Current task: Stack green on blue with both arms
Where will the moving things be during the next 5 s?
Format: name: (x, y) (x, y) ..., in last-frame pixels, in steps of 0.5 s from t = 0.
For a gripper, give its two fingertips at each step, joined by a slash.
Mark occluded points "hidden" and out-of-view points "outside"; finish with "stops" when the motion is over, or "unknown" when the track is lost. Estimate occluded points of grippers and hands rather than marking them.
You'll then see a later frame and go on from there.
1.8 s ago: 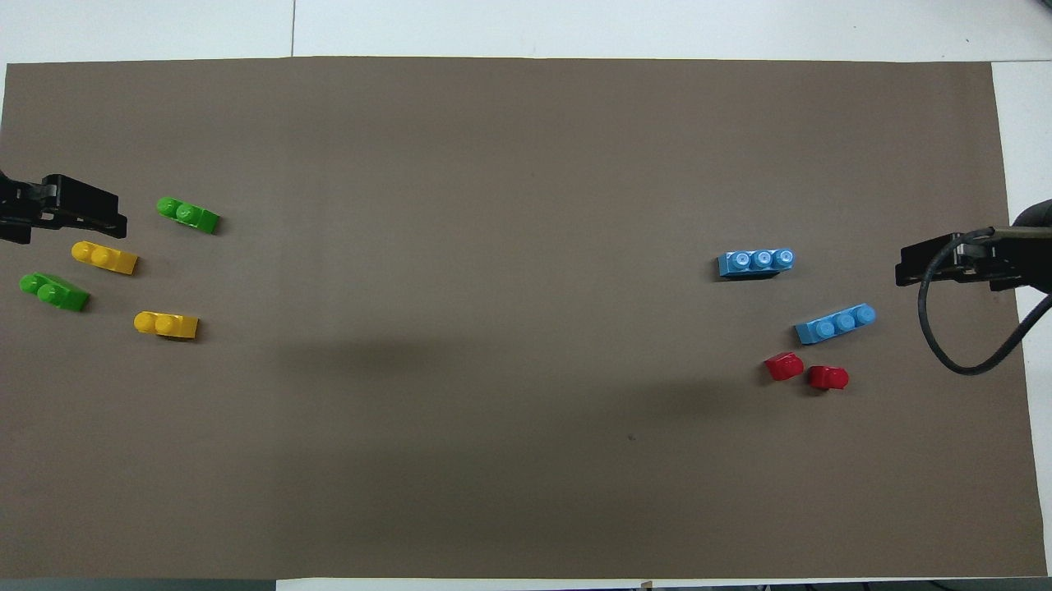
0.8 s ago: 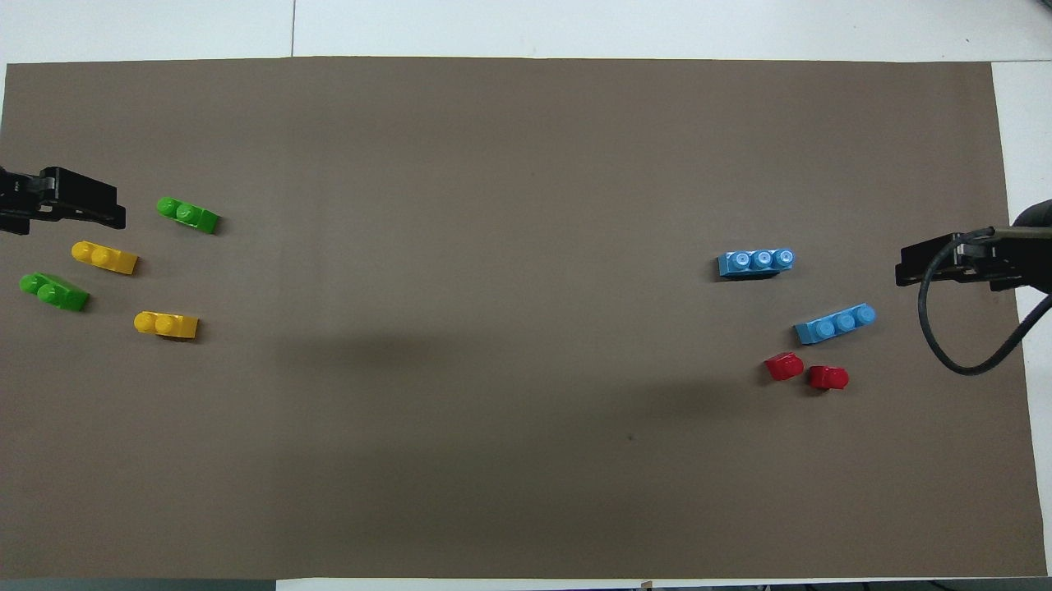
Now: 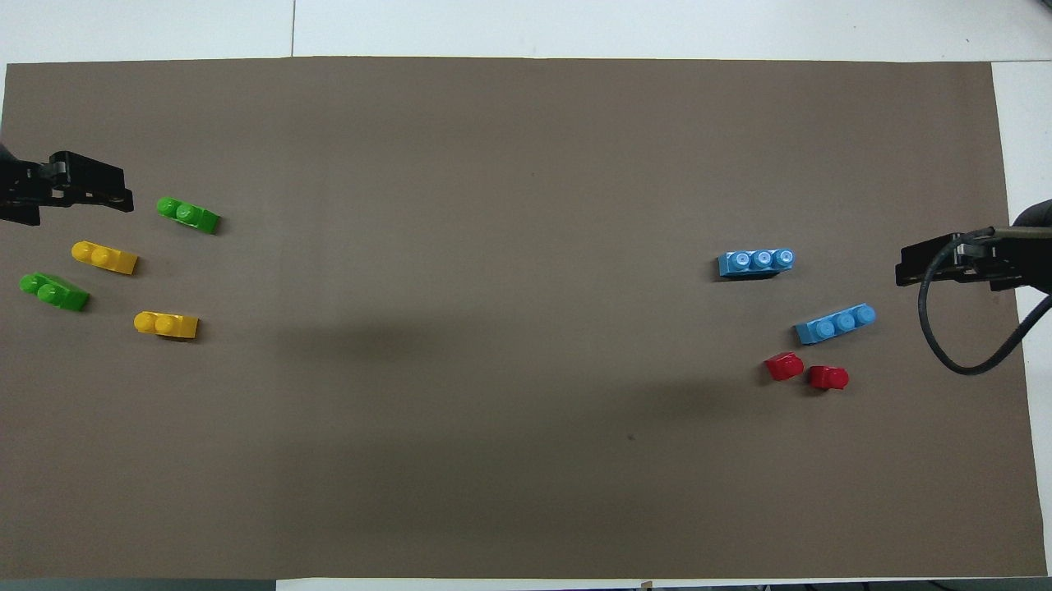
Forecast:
green brick: (189, 215) (189, 215) (189, 215) (189, 215) (189, 215) (189, 215) (189, 215) (189, 214) (191, 210) (186, 199) (212, 197)
blue brick: (756, 263) (756, 263) (756, 263) (756, 263) (756, 263) (756, 263) (756, 263) (756, 263) (756, 263) (752, 253) (649, 240)
robot's left gripper: (120, 200)/(31, 213) (136, 182)/(57, 207) (148, 172)/(88, 210) (161, 157)/(130, 212) (164, 158)/(141, 213) (178, 175)/(159, 228) (187, 181)/(170, 234) (186, 189)/(175, 223) (185, 195)/(179, 215) (183, 183)/(175, 204) (207, 181)/(197, 203)
robot's right gripper: (993, 279)/(904, 275) (993, 279)/(904, 275) (993, 279)/(904, 275) (993, 280)/(915, 236) (922, 271)/(903, 200) (846, 273)/(831, 210) (796, 277)/(780, 219) (783, 286)/(769, 230) (777, 295)/(766, 246) (771, 267)/(767, 246) (669, 246)/(664, 224)

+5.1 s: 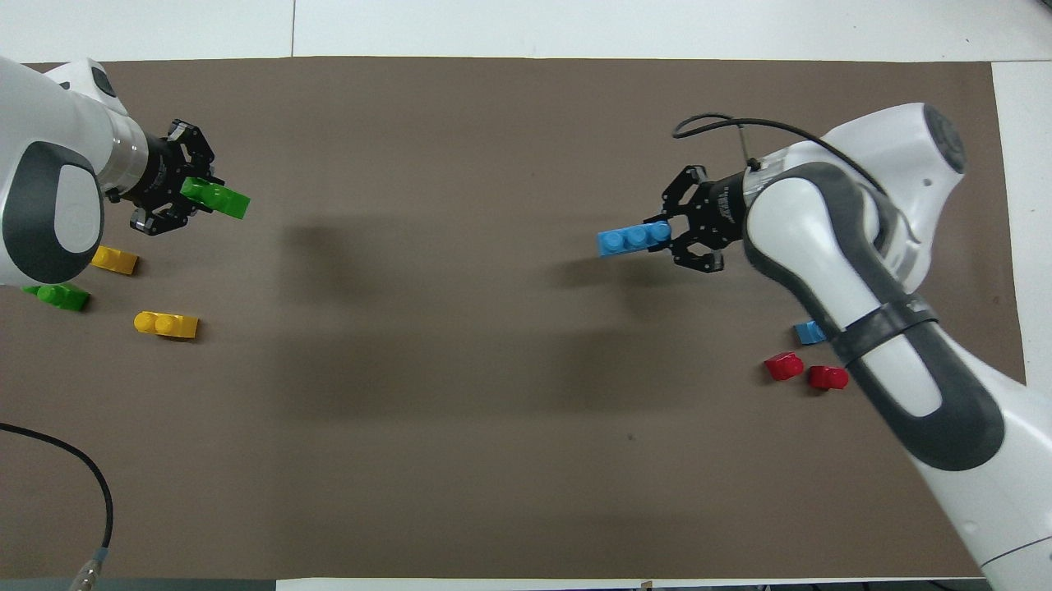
green brick: (215, 197) (268, 201) (354, 221) (427, 267) (455, 277) hidden hidden hidden hidden hidden hidden
blue brick: (634, 238) (525, 270) (496, 288) (495, 289) (495, 289) (495, 289) (495, 289) hidden hidden hidden hidden
robot's left gripper: (215, 181)/(206, 204) (263, 185)/(255, 210) (346, 206)/(340, 231) (416, 254)/(415, 279) (442, 266)/(445, 289) (456, 265)/(460, 287) (464, 267)/(468, 289) (463, 265)/(467, 287) (470, 268)/(473, 290) (474, 275)/(478, 297) (454, 261)/(463, 309)
robot's right gripper: (649, 246)/(645, 224) (545, 279)/(542, 257) (513, 296)/(511, 275) (513, 296)/(511, 275) (513, 296)/(511, 275) (513, 296)/(511, 275) (513, 296)/(511, 275) (513, 296)/(512, 275) (514, 296)/(513, 275) (515, 296)/(514, 275) (533, 305)/(531, 260)

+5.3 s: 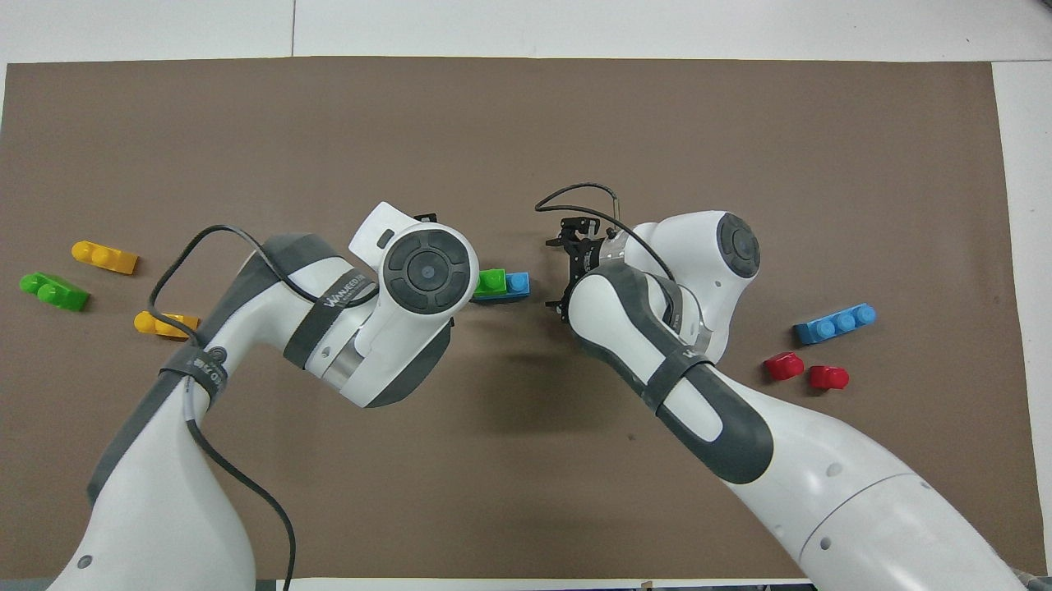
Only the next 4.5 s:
robot's left gripper: (428, 238)/(439, 298) (360, 212)/(366, 279) (289, 191)/(272, 257) (200, 177)/(151, 228) (164, 187)/(89, 208) (136, 224)/(51, 240) (133, 216)/(47, 229) (132, 211)/(45, 219) stops
robot's right gripper: (551, 300)/(551, 245) (665, 259)/(655, 199) (797, 243)/(758, 187) (940, 259)/(875, 221) (1014, 283)/(925, 265) (1007, 278)/(916, 265) stops

